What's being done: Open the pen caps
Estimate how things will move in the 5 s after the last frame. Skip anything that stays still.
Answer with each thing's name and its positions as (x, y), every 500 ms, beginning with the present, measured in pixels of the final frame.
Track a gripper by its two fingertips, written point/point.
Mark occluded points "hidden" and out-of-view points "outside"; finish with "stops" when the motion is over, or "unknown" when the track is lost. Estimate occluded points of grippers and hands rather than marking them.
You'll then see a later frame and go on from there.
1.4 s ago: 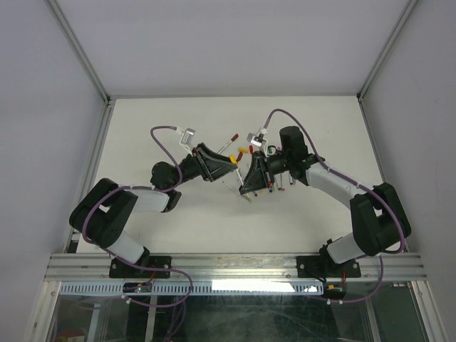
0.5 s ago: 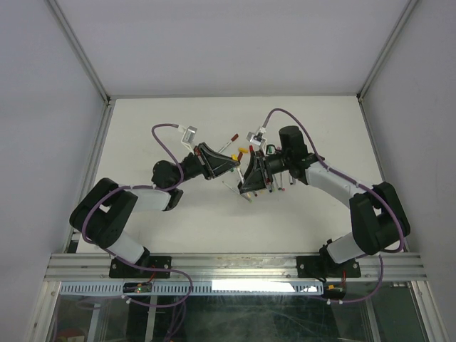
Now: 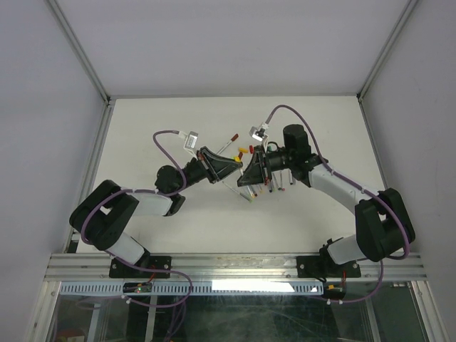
yellow pen cap: (237, 160) (212, 158) (188, 155) (178, 158) (180, 164) (192, 175) (210, 181) hidden hidden (216, 172) (216, 172)
white pen with yellow end: (246, 179) (238, 188) (231, 197) stops
robot's left gripper: (241, 162)/(241, 163) (187, 109)/(187, 109) (180, 134)/(181, 134) (181, 164)/(182, 164) (182, 167)/(182, 166) (190, 173)/(190, 172) (210, 182)/(211, 181) (217, 177)/(218, 176) (211, 173)/(216, 171) (201, 165)/(222, 164) (202, 145)/(224, 148)
robot's right gripper: (237, 183)/(237, 183) (232, 189)/(232, 188) (221, 201)/(221, 201) (227, 199)/(228, 199) (228, 198)/(231, 195) (228, 198)/(231, 195) (236, 184)/(240, 179) (245, 177)/(248, 171) (246, 176)/(249, 170) (248, 174)/(251, 168) (249, 173)/(253, 165)

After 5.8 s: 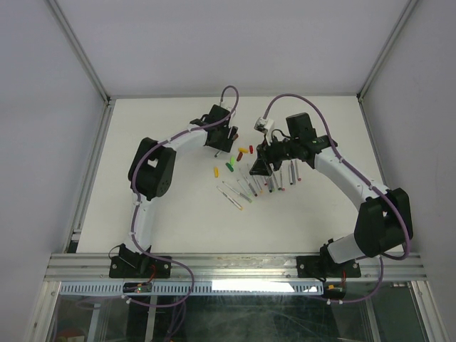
brown pen cap: (234, 138) hidden hidden hidden (227, 147) (238, 151) (246, 154) (248, 154) (246, 153) stops
white pen with brown tip: (224, 148) (215, 146) (206, 144) (214, 154) (226, 167) (238, 172) (246, 175) stops
robot's left gripper: (215, 145)/(229, 150) (220, 147)/(222, 147) (209, 148)/(209, 148) (211, 148)/(212, 148) (226, 167)/(226, 167) (238, 173)/(238, 173) (247, 176)/(248, 176) (248, 176)/(249, 176) (235, 175)/(248, 185) (224, 168)/(231, 178) (229, 168)/(235, 181)
robot's right gripper: (250, 172)/(255, 164) (250, 172)/(254, 164) (248, 176)/(252, 168) (250, 179)/(255, 169) (251, 175)/(252, 162) (246, 177)/(247, 166) (244, 172)/(246, 166) (245, 170)/(245, 170) (244, 163)/(244, 163) (244, 168)/(244, 168) (243, 167)/(243, 167)

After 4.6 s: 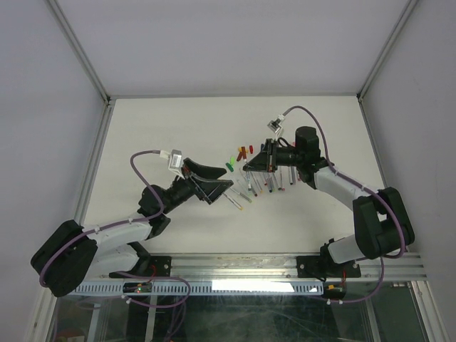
brown pen cap: (244, 152) (242, 152) (241, 153) (239, 163) (239, 172) (239, 172) (239, 172) (239, 172) (218, 154) (184, 124) (177, 150)
white pen with brown tip: (247, 173) (246, 173) (244, 173) (247, 182) (248, 190) (248, 190) (248, 190) (247, 190) (244, 188) (238, 186) (224, 200)
robot's left gripper: (225, 169)/(232, 180) (230, 167)/(236, 180) (240, 165)/(244, 173) (231, 155)/(235, 158) (236, 159)/(237, 160) (234, 163)/(236, 164) (234, 159)/(234, 161) (244, 169)/(244, 170) (243, 164)/(243, 164) (184, 113)/(185, 113) (177, 141)/(178, 140)
robot's right gripper: (244, 168)/(244, 168) (242, 167)/(242, 167) (241, 168)/(241, 168) (241, 178)/(241, 178) (243, 186)/(243, 186) (243, 186)/(243, 186) (243, 187)/(243, 187) (242, 187)/(242, 187) (237, 187)/(237, 186) (230, 189)/(230, 189) (215, 206)/(216, 206)

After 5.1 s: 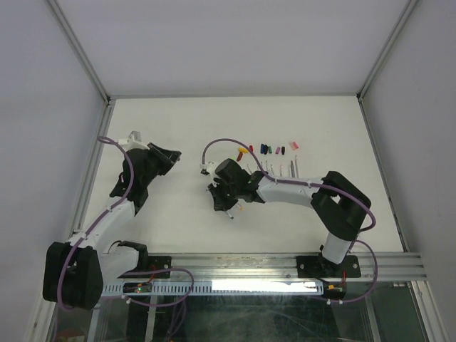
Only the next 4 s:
brown pen cap: (177, 157) (179, 172) (187, 177) (199, 179) (205, 177) (210, 173) stops
robot's left gripper: (178, 154)/(179, 152) (179, 169)/(180, 168) (186, 173)/(187, 172) (200, 181)/(201, 180) (205, 179)/(209, 175) (195, 176)/(204, 169) (182, 120)/(203, 118) (158, 89)/(183, 93) (161, 96)/(185, 100)
robot's right gripper: (217, 207)/(217, 206) (221, 203)/(223, 202) (220, 203)/(224, 200) (220, 200)/(224, 197) (232, 173)/(236, 170) (264, 152)/(269, 146) (304, 115)/(321, 103) (320, 85)/(342, 71) (328, 79)/(353, 73)

